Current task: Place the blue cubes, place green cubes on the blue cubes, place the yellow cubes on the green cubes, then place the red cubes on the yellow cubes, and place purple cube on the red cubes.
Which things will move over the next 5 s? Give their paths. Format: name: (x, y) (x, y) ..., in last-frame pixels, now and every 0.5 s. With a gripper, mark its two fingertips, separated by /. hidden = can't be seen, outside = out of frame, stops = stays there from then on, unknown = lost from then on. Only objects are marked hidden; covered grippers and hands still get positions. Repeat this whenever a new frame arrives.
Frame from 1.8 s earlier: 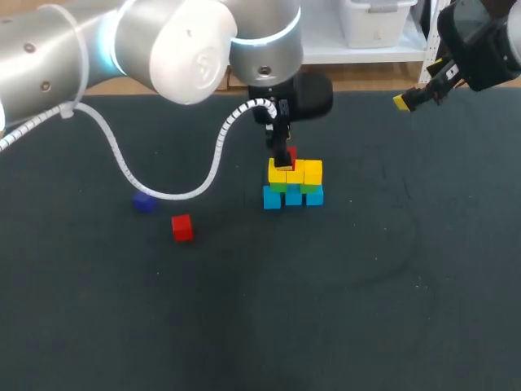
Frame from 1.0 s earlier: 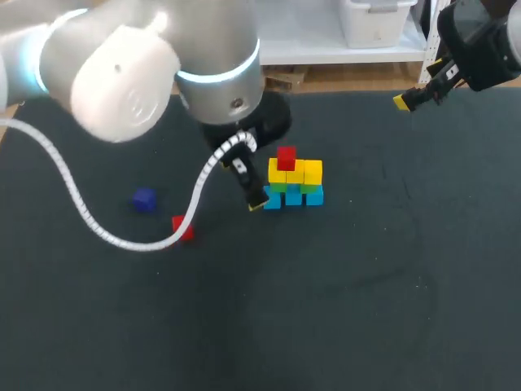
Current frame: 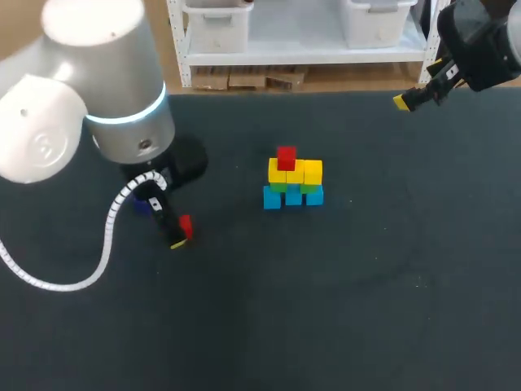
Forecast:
red cube: (182, 228) (183, 229) (183, 229) (184, 225) (185, 213) (186, 200) (210, 146) (262, 133) (282, 141) (302, 148) (310, 152)
robot's left gripper: (155, 206)/(176, 243) (162, 198)/(179, 234) (171, 205)/(182, 240) (173, 204)/(183, 238) (175, 212)/(180, 230) (182, 192)/(185, 204) (207, 134)/(209, 148) (263, 122)/(260, 136) (298, 128)/(297, 141) (307, 141)/(306, 154) (307, 142)/(307, 154)

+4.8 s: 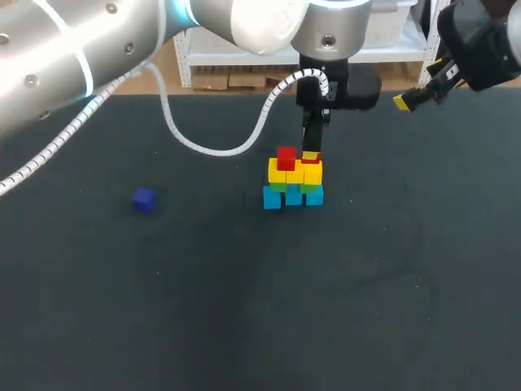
robot's left gripper: (310, 142)/(310, 155) (306, 142)/(306, 154) (305, 143)/(306, 155) (303, 145)/(304, 157) (303, 146)/(304, 158) (307, 133)/(308, 158) (262, 108)/(274, 146) (183, 162)/(211, 199) (127, 187)/(164, 219) (130, 206)/(171, 227) (116, 189)/(156, 209)

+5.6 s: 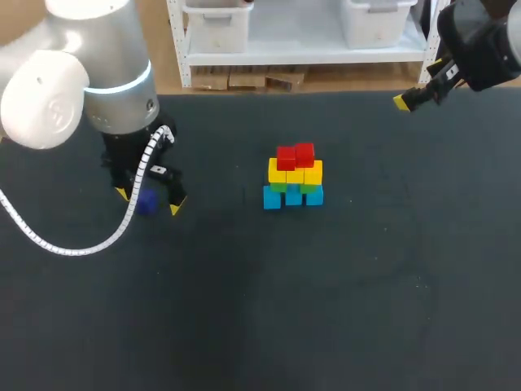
purple cube: (145, 200) (145, 200) (145, 200) (151, 200) (156, 200) (156, 200) (154, 199) (150, 197) (164, 188) (189, 160) (229, 128)
robot's left gripper: (130, 197)/(172, 210) (124, 201)/(168, 213) (127, 201)/(170, 213) (134, 205)/(157, 211) (145, 207)/(145, 207) (132, 194)/(162, 204) (124, 192)/(168, 205) (137, 195)/(158, 203) (150, 191)/(164, 198) (176, 155)/(186, 166) (214, 116)/(218, 130)

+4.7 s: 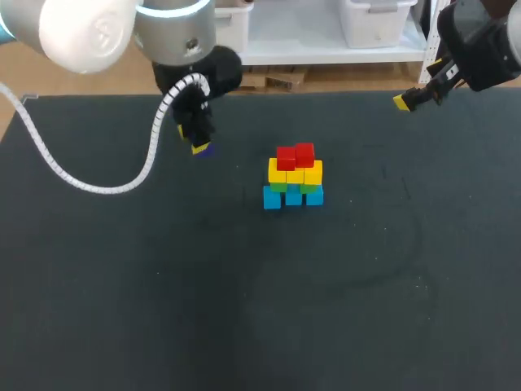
purple cube: (200, 144) (247, 117) (296, 131) (296, 139) (296, 147) (294, 148) (292, 146) stops
robot's left gripper: (188, 136)/(196, 148) (239, 106)/(240, 120) (289, 119)/(290, 131) (288, 131)/(290, 143) (288, 140)/(291, 151) (290, 139)/(293, 151) (283, 135)/(286, 148) (284, 134)/(287, 146) (286, 128)/(290, 148) (272, 110)/(283, 149) (222, 121)/(239, 164)

